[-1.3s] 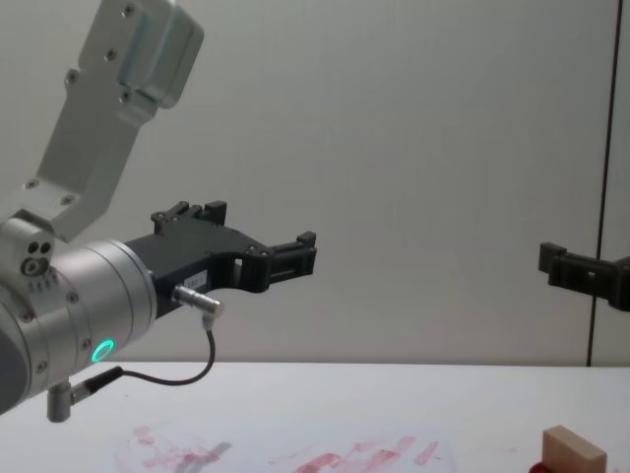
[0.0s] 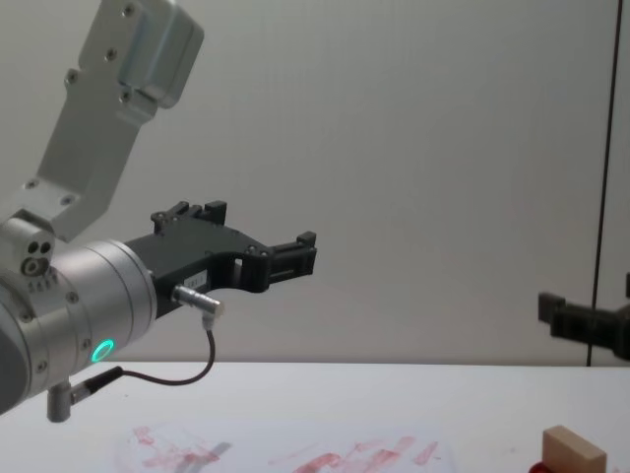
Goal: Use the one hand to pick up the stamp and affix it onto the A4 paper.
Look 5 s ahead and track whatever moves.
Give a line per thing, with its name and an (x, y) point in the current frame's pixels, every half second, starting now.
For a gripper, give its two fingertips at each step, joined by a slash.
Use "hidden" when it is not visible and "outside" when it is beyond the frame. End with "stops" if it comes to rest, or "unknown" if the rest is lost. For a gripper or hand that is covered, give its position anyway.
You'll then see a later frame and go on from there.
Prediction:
wooden block stamp: (574, 456) (574, 456) (574, 456) (574, 456) (574, 456) (572, 447) (554, 418) (474, 393) (425, 408) (406, 433) (403, 449)
robot's right gripper: (547, 296)/(628, 273) (548, 347)/(628, 321) (532, 387)/(609, 360) (531, 428)/(607, 398) (548, 444)/(601, 423) (566, 440)/(584, 433) (541, 402)/(558, 395) (460, 373)/(477, 365) (410, 394)/(427, 386) (393, 421)/(409, 413) (391, 436)/(407, 428)

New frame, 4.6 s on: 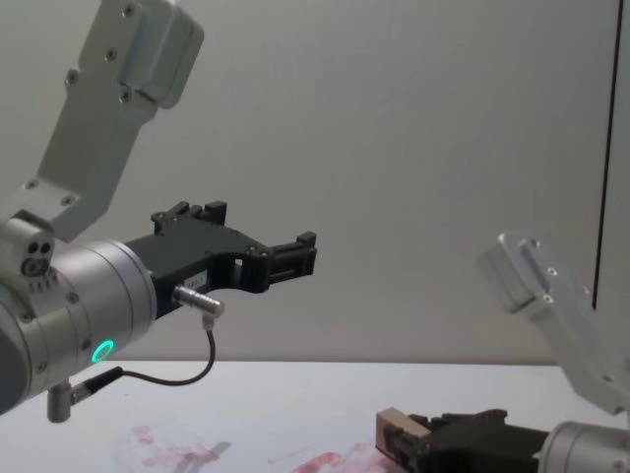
wooden block stamp: (404, 438) (403, 452) (404, 456) (405, 455) (419, 363) (472, 352) (527, 382) (556, 412) (562, 438) (565, 453) (566, 453)
robot's right gripper: (392, 424)/(408, 416) (391, 439)/(407, 431) (393, 449)/(409, 441) (394, 441)/(409, 433) (409, 345)/(426, 339) (463, 334)/(480, 328) (516, 366)/(533, 359) (546, 400)/(562, 393) (554, 426)/(571, 419) (537, 433)/(580, 413) (513, 386)/(586, 357)

